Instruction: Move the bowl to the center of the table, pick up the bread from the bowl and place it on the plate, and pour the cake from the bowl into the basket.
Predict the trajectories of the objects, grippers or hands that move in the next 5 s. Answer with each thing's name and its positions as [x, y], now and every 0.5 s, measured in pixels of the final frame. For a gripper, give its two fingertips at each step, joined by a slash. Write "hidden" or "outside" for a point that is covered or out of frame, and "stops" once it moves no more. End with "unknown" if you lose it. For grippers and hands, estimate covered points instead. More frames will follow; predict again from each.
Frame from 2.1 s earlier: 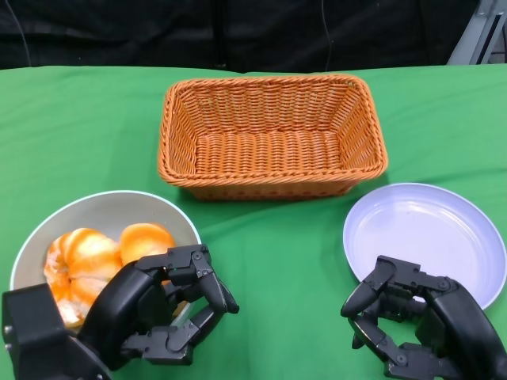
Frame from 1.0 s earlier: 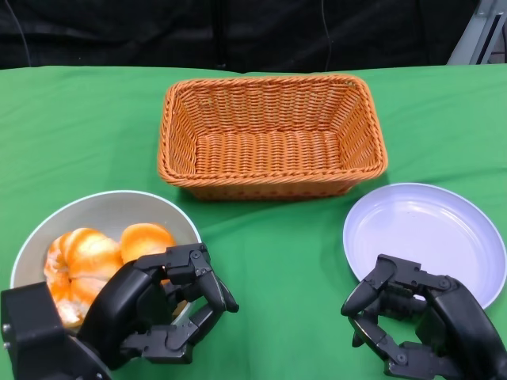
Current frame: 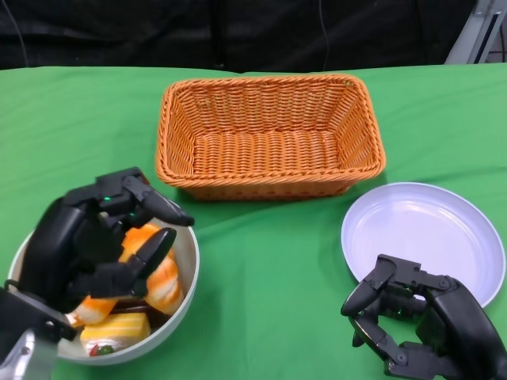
grey bowl: [105, 275] [105, 275] [105, 275] [105, 275] [105, 275] [112, 277] [125, 280] [137, 282] [148, 283] [161, 285] [178, 287]
golden croissant: [152, 267] [152, 267] [152, 267] [152, 267] [152, 267] [159, 267] [172, 269] [183, 268] [192, 267] [204, 267] [220, 270]
round croissant with white patches: [86, 277] [86, 277] [86, 277] [86, 277] [86, 277] [91, 279] [101, 282] [112, 285] [123, 288] [136, 291] [151, 292]
left gripper: [173, 230]/[193, 222] [97, 186]/[109, 137] [36, 173]/[46, 120] [18, 199]/[20, 145] [20, 226]/[17, 178] [31, 232]/[29, 191] [45, 235]/[46, 200] [60, 239]/[62, 208] [74, 244]/[76, 216] [90, 247]/[90, 222] [106, 245]/[107, 222]

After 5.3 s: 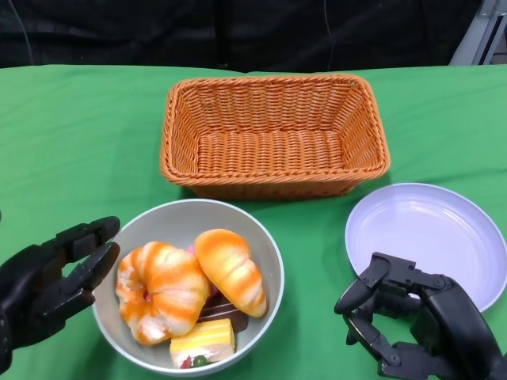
grey bowl: [189, 288] [206, 289] [225, 291] [237, 291] stops
golden croissant: [231, 272] [248, 274] [267, 277] [278, 279] [278, 279] [278, 279] [278, 279] [278, 279] [275, 273] [271, 257] [272, 261]
round croissant with white patches: [162, 292] [178, 293] [196, 294] [208, 294] stops
left gripper: [117, 245]/[119, 222] [134, 243]/[135, 222] [153, 243]/[154, 222] [163, 240]/[164, 216] [137, 231]/[136, 191] [109, 230]/[113, 188] [123, 239]/[131, 227] [127, 240]/[132, 232] [129, 236]/[135, 227] stops
right gripper: [345, 315]/[335, 311] [341, 317]/[332, 313] [340, 318]/[330, 314] [341, 317]/[330, 313] [344, 316]/[334, 312] [347, 314]/[330, 293] [329, 301]/[304, 246] [300, 297]/[277, 222] [267, 307]/[246, 237] [252, 315]/[231, 232] [256, 299]/[233, 243]

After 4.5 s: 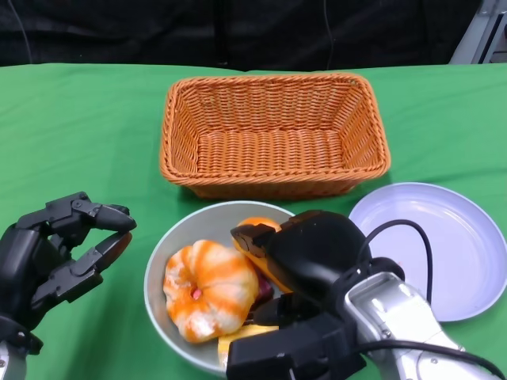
golden croissant: [271, 257] [272, 261] [276, 231] [299, 196] [356, 223] [414, 254] [416, 244] [412, 239] [402, 245] [387, 237] [380, 226]
purple plate: [425, 251] [425, 251] [425, 251] [425, 251] [425, 251] [425, 251] [425, 245] [430, 235] [431, 232] stops
right gripper: [252, 315]/[231, 232] [256, 299]/[233, 243] [257, 263]/[236, 214] [283, 217]/[270, 161] [342, 238]/[331, 184] [399, 269]/[388, 221] [399, 265]/[383, 223] [393, 260]/[378, 220] [383, 274]/[368, 225] [364, 282]/[358, 222] [360, 286]/[355, 218]

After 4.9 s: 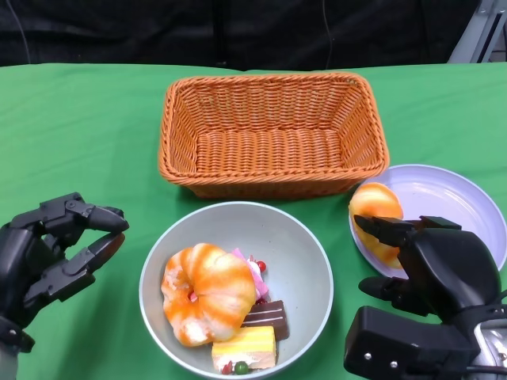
golden croissant: [379, 225] [388, 235] [401, 241] [399, 247] [398, 248] [391, 250] [383, 254] [377, 257] [371, 259] stops
purple plate: [429, 229] [429, 229] [429, 229] [429, 229] [429, 229] [422, 232] [413, 237] [408, 242] [403, 247] stops
right gripper: [359, 286]/[354, 218] [367, 288]/[362, 223] [377, 292]/[373, 232] [380, 294]/[368, 245] [380, 296]/[366, 246] [374, 300]/[360, 248] [368, 304]/[355, 251] [366, 305]/[354, 252] [365, 306]/[354, 254] [332, 297]/[318, 230] [296, 299]/[273, 222]

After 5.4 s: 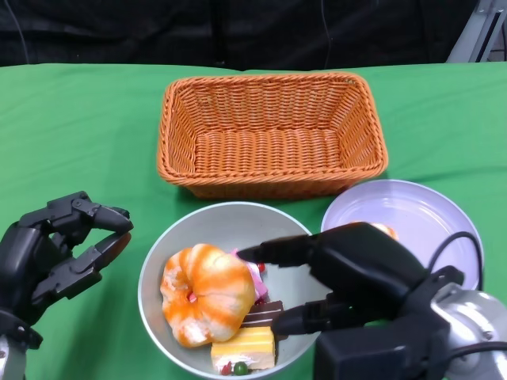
round croissant with white patches: [208, 294] [208, 294] [208, 294] [207, 293] [206, 292] [205, 291] [205, 289] [205, 277] [215, 245] [243, 205] [350, 178]
left gripper: [130, 234]/[132, 226] [133, 233]/[136, 227] [136, 233]/[138, 227] [132, 231]/[135, 225] [130, 227]/[133, 221] [130, 224]/[133, 219] [129, 224]/[132, 219] [130, 224]/[133, 219] [129, 223]/[133, 218] [128, 222]/[132, 217] [125, 222]/[128, 215]
right gripper: [272, 325]/[237, 254] [251, 331]/[214, 262] [242, 330]/[201, 266] [243, 327]/[202, 262] [240, 323]/[201, 258] [233, 320]/[199, 256] [231, 317]/[201, 255] [230, 305]/[207, 241] [245, 273]/[224, 209] [273, 241]/[260, 173] [369, 218]/[371, 153]

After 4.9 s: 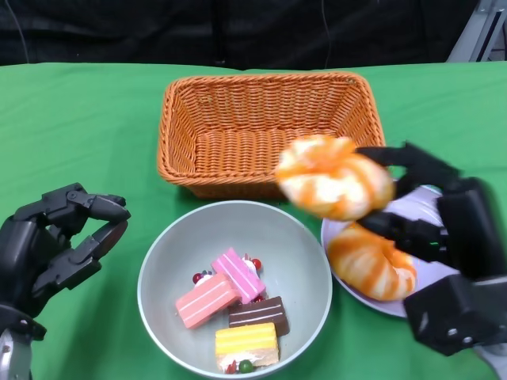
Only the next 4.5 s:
round croissant with white patches: [334, 177] [411, 180] [439, 212] [436, 224] [431, 232] [418, 237] [410, 239] stops
purple plate: [402, 248] [402, 248] [404, 248] [405, 249] [396, 249] [382, 246] stops
left gripper: [127, 222]/[130, 215] [117, 221]/[120, 213] [110, 219]/[113, 212] [111, 220]/[114, 213] [112, 220]/[115, 213] [112, 220]/[116, 212] [113, 222]/[116, 214] [115, 224]/[119, 216] [153, 243]/[152, 205] [213, 273]/[204, 184]
right gripper: [356, 218]/[355, 151] [420, 220]/[434, 161] [444, 243]/[462, 194] [442, 253]/[457, 205] [433, 258]/[446, 202] [405, 255]/[423, 184] [392, 250]/[410, 171] [400, 229]/[399, 169] [414, 224]/[404, 188] [428, 237]/[421, 219]

